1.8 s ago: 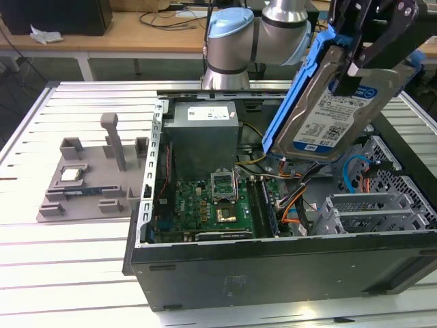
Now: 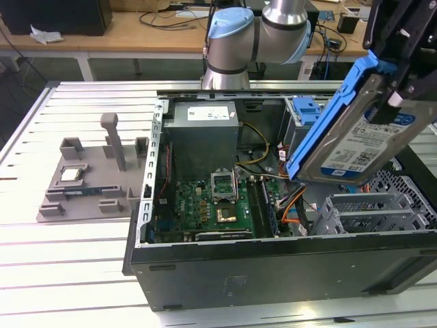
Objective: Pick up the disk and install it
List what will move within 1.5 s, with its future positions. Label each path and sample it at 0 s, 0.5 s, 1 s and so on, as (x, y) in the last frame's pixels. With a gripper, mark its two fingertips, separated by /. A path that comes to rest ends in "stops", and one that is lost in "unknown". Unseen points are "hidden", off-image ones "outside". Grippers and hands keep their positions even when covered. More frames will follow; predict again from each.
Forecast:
hard drive in blue caddy: (365, 124) (371, 130) (377, 133) (384, 134)
black robot gripper: (379, 121)/(374, 109) (387, 130)/(382, 117) (395, 133)/(390, 121) (403, 134)/(397, 122)

